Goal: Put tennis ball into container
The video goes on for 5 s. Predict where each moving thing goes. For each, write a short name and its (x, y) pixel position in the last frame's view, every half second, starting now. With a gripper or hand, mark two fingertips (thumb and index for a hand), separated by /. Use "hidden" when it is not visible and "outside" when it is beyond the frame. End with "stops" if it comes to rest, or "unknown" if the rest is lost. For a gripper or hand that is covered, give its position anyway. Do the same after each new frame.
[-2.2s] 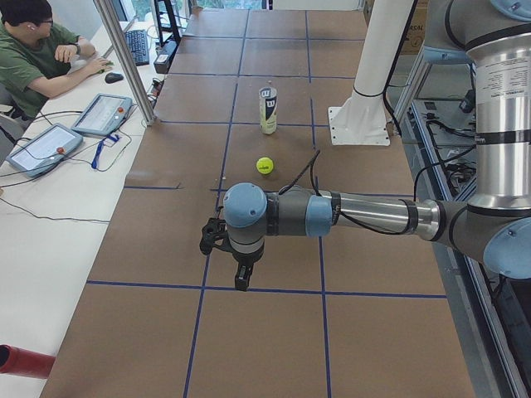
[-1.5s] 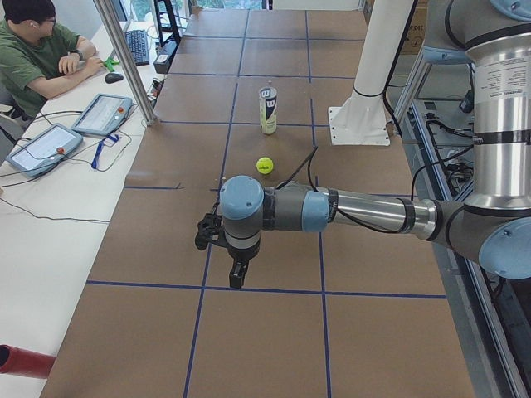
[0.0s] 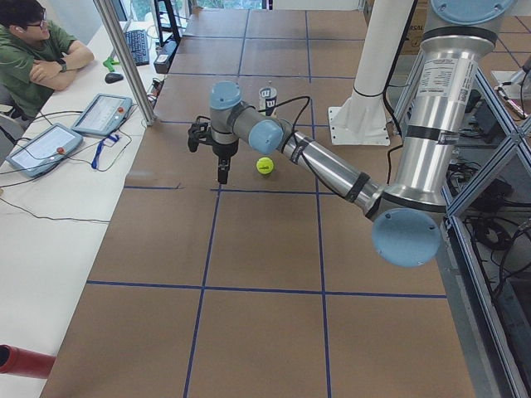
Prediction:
yellow tennis ball: (265, 166) (265, 166) (265, 166) (265, 166) (265, 166) (265, 164) (266, 155) (267, 146) (266, 124) (264, 100) (262, 88)
black robot gripper: (222, 183)/(224, 177) (236, 179)/(237, 172) (249, 176)/(249, 168) (263, 172)/(262, 164) (266, 173)/(263, 165) (267, 173)/(263, 164) (269, 163)/(264, 155) (270, 154)/(265, 146) (270, 134)/(264, 125) (269, 110)/(263, 100) (267, 97)/(261, 88)
human hand on the left: (37, 63)/(31, 75) (44, 63)/(37, 73) (50, 62)/(43, 71) (56, 62)/(49, 69) stops

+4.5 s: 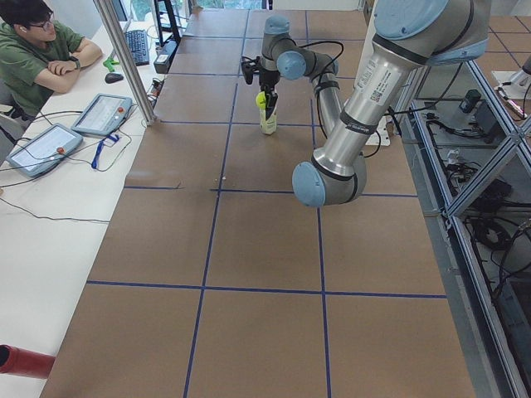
yellow tennis ball: (265, 100) (262, 89) (261, 82) (264, 84) (265, 88) (266, 92) (268, 96) stops
black robot gripper: (269, 111)/(263, 101) (267, 98)/(261, 89) (266, 90)/(260, 82) (268, 92)/(262, 84) (257, 104)/(253, 97) (246, 118)/(244, 110) (234, 131)/(234, 123) (221, 188)/(224, 178) (207, 251)/(213, 240) (219, 286)/(222, 274) (238, 293)/(239, 281)

